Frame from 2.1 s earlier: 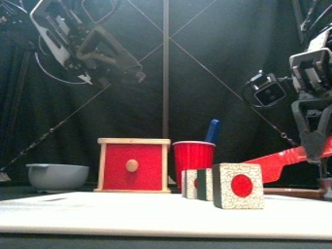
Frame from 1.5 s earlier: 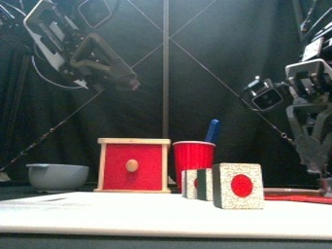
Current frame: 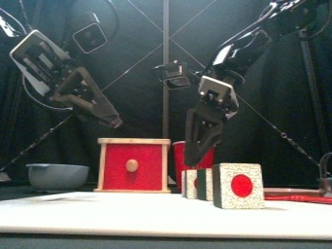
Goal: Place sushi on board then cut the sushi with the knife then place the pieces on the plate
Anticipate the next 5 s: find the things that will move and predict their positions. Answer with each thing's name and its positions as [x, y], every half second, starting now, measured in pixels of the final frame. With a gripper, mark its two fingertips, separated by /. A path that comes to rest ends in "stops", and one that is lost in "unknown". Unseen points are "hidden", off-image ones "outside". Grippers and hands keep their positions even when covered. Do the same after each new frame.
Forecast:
sushi piece with red centre: [197, 184] [197, 184] [196, 184] [201, 184] [206, 184] [204, 165] [202, 147] [242, 148] [246, 163] hidden hidden
sushi piece with green centre: [213, 185] [213, 185] [213, 185] [212, 185] [210, 185] [206, 184] [201, 184] stops
robot's left gripper: [115, 116]/[103, 103] [114, 116]/[102, 104] [113, 118]/[102, 106] [113, 119]/[101, 107] [113, 119]/[101, 107] [113, 119]/[102, 107] [113, 119]/[102, 107] [113, 119]/[102, 108] [113, 122]/[102, 111] [111, 126]/[100, 115] [111, 126]/[100, 115]
robot's right gripper: [190, 152]/[195, 156] [190, 157]/[196, 159] [191, 164]/[196, 165] [194, 166]/[197, 167] [196, 164]/[199, 163] [187, 137]/[191, 140] [195, 122]/[199, 125] [229, 127]/[233, 129] [229, 141]/[236, 143] [236, 163]/[245, 165] [235, 153]/[248, 156]

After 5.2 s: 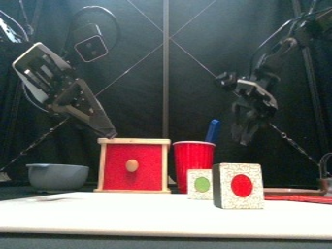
sushi piece with green centre: [201, 184] [201, 184] [201, 184] [203, 184] [205, 184] [241, 145] [257, 147] [265, 165] [273, 183] stops
robot's left gripper: [111, 126]/[100, 115] [112, 126]/[102, 116] [112, 127]/[103, 116] [112, 127]/[103, 116] [112, 127]/[103, 117] [112, 127]/[103, 116] [113, 128]/[105, 118] [114, 129]/[107, 120] [111, 133]/[103, 124] [111, 132]/[103, 123] [115, 129]/[108, 119]
robot's right gripper: [233, 130]/[244, 136] [241, 98]/[239, 115] [208, 131]/[209, 139] [201, 151]/[202, 156] [205, 168]/[205, 169] [239, 127]/[239, 132] [264, 134]/[269, 136] [261, 161]/[268, 162] [261, 169]/[271, 170] [252, 117]/[256, 127] [261, 88]/[249, 111]

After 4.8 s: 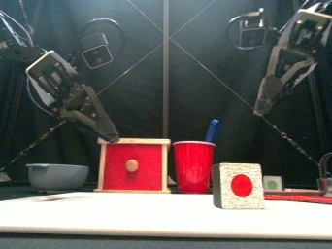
sushi piece with red centre: [238, 186] [238, 186] [238, 186] [240, 186] [251, 146] [269, 129] [302, 162] [302, 178] [302, 185] stops
robot's left gripper: [114, 130]/[106, 121] [116, 128]/[109, 118] [116, 128]/[109, 118] [116, 129]/[109, 119] [116, 129]/[109, 119] [115, 129]/[108, 119] [116, 130]/[109, 120] [115, 130]/[109, 121] [115, 130]/[109, 121] [114, 127]/[107, 117] [108, 108]/[100, 96]
robot's right gripper: [263, 89]/[255, 109] [253, 93]/[237, 119] [239, 126]/[223, 144] [237, 162]/[225, 167] [244, 132]/[239, 137] [263, 125]/[265, 128] [294, 157]/[299, 157] [289, 168]/[297, 169] [274, 155]/[285, 158] [261, 101]/[259, 116] [264, 87]/[255, 104]

